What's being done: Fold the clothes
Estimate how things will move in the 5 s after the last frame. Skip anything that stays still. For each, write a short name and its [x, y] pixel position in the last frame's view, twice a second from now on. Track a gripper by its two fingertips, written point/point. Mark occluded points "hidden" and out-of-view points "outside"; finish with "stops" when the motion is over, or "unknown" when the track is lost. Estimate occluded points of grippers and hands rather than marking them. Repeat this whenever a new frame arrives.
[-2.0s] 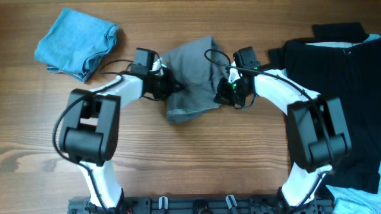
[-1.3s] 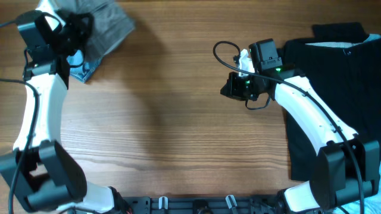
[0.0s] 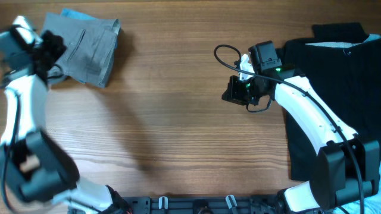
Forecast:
robot's left gripper: [61, 38]/[61, 38] [79, 57]/[87, 48] [49, 43]/[82, 37] [31, 92]/[82, 89] stops
robot's right gripper: [223, 97]/[223, 97] [225, 94]/[226, 94] [256, 62]/[266, 61] [260, 82]/[293, 77] [255, 82]/[286, 81] [256, 75]/[286, 78] [262, 73]/[300, 59] [265, 106]/[301, 93] [253, 118]/[283, 108] [251, 118]/[280, 108] [251, 118]/[280, 108]

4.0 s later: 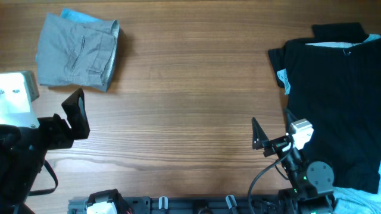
robot's left gripper: [30, 94]/[82, 91] [30, 94]/[82, 91] [30, 94]/[82, 91] [20, 95]/[76, 94] [36, 91]/[88, 93] [82, 90]/[122, 96] [95, 106]/[131, 112] [103, 110]/[136, 115] stops

